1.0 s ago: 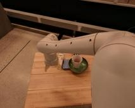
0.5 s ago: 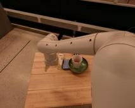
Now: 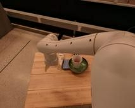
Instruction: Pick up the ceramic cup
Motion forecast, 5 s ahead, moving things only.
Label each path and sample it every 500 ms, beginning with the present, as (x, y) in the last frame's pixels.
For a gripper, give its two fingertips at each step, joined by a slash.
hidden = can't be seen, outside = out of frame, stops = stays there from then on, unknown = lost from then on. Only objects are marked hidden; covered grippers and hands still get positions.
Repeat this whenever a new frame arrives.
white ceramic cup: (77, 61) (77, 61) (77, 61) (77, 61) (77, 61) (77, 61) (77, 61) (77, 61) (77, 61) (77, 61) (74, 56)
robot gripper: (46, 71)/(59, 70) (46, 71)/(59, 70) (46, 71)/(59, 70) (52, 63)/(65, 60) (57, 55)/(71, 52) (67, 55)/(80, 52) (75, 55)/(88, 52) (78, 54)/(91, 53) (77, 57)/(89, 58) (77, 61)/(88, 63) (74, 57)/(82, 59)

